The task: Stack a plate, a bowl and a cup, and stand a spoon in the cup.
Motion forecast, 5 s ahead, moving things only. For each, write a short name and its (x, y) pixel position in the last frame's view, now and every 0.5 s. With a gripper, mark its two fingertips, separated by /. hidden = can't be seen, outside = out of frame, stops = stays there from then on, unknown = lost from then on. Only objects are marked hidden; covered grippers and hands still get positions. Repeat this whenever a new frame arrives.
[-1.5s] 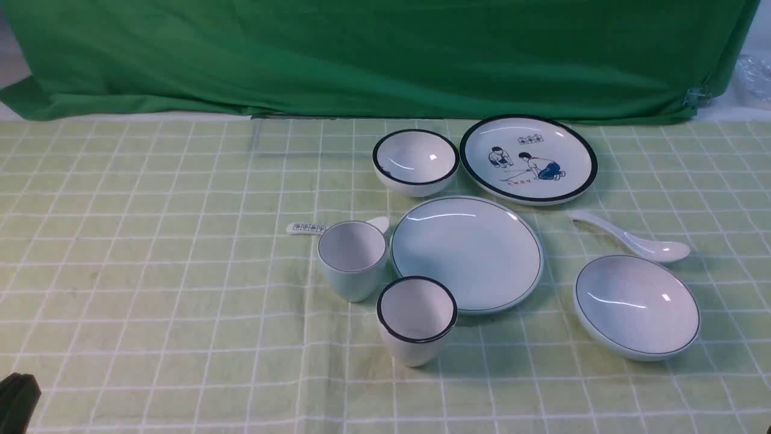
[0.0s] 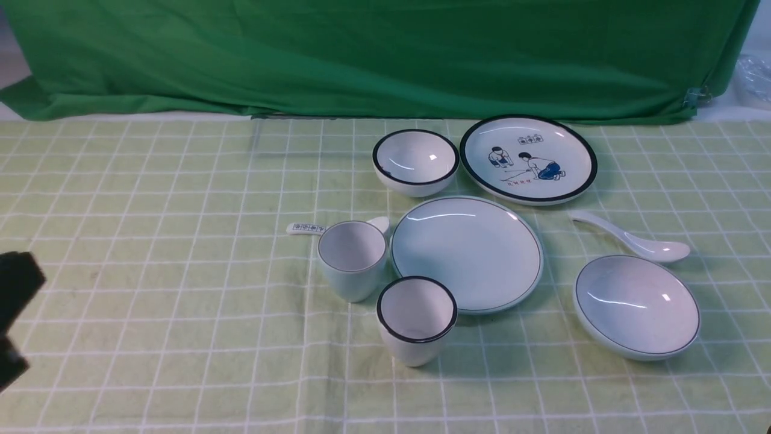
pale blue bowl with thin rim: (636, 307) (636, 307) (636, 307) (636, 307) (619, 293) (534, 224) (488, 231) (484, 238) stops
pale blue cup with thin rim: (353, 260) (353, 260) (353, 260) (353, 260) (353, 260) (353, 260) (353, 260) (353, 260) (353, 260) (353, 260) (378, 253)
robot's left gripper: (33, 264)/(33, 264) (214, 293)/(214, 293) (227, 291)/(228, 292) (212, 283)/(213, 283) (212, 281)/(212, 281) (211, 271)/(211, 271) (211, 270)/(212, 270) (212, 270)/(212, 271) (279, 283)/(279, 283) (346, 248)/(358, 273) (353, 275)/(354, 279)
robot's right gripper: outside outside (718, 360)/(730, 355) (595, 348)/(628, 326) (587, 346)/(599, 336) (508, 252)/(514, 246) (448, 258)/(453, 253) (441, 269)/(461, 249) (506, 231)/(522, 216) (651, 329)/(660, 320) (704, 383)/(715, 370)

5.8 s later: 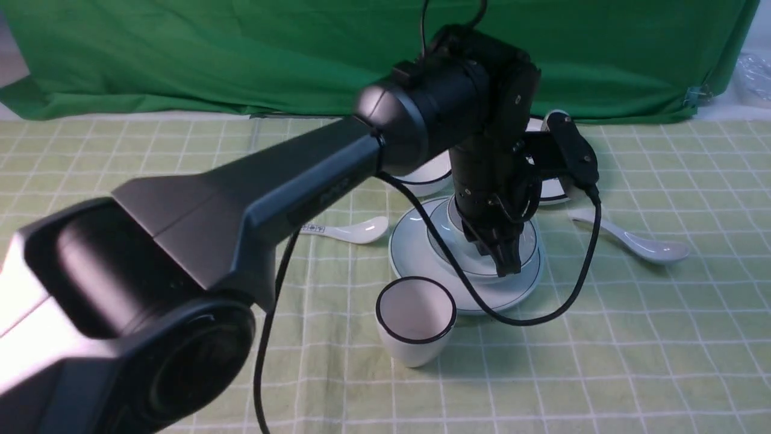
plain white ceramic spoon: (634, 240) (634, 240) (634, 240) (634, 240) (634, 240) (636, 240) (643, 222) (572, 186) (504, 132) (483, 136) (476, 173)
robot's left gripper: (496, 244)/(496, 247) (494, 243)/(495, 247) (490, 220)/(502, 259) (481, 51)/(491, 62) (239, 259)/(239, 259) (200, 298)/(201, 298) stops
robot's right gripper: outside outside outside (676, 268)/(712, 243) (601, 221)/(629, 208) (582, 232)/(605, 216) (596, 232)/(604, 226) (537, 129)/(550, 126) (492, 80)/(509, 75) (473, 96)/(487, 93) (459, 146)/(472, 141)

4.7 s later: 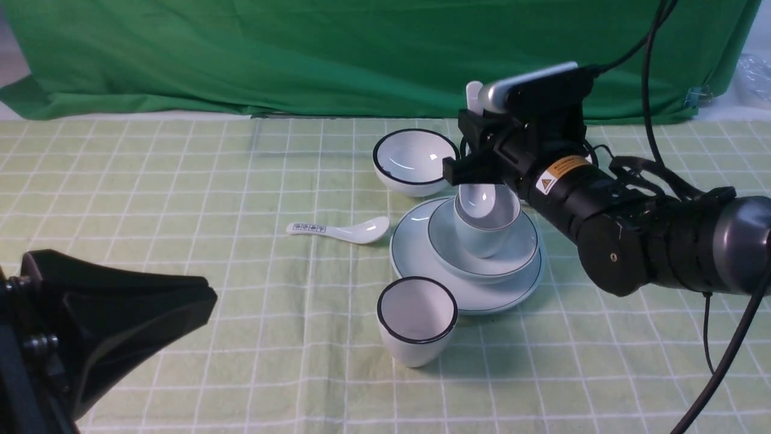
plain white ceramic spoon: (477, 154) (476, 186) stops
robot's left gripper: (202, 299)/(203, 299) (203, 299)/(203, 300) (194, 283)/(194, 283) (170, 338)/(170, 338) outside outside outside outside (18, 328)/(18, 328) (21, 384)/(22, 384) (21, 384)/(22, 384)
robot's right gripper: (465, 116)/(479, 112) (453, 157)/(475, 149) (502, 99)/(541, 85) (697, 283)/(700, 281) (715, 332)/(725, 325) outside outside outside stops

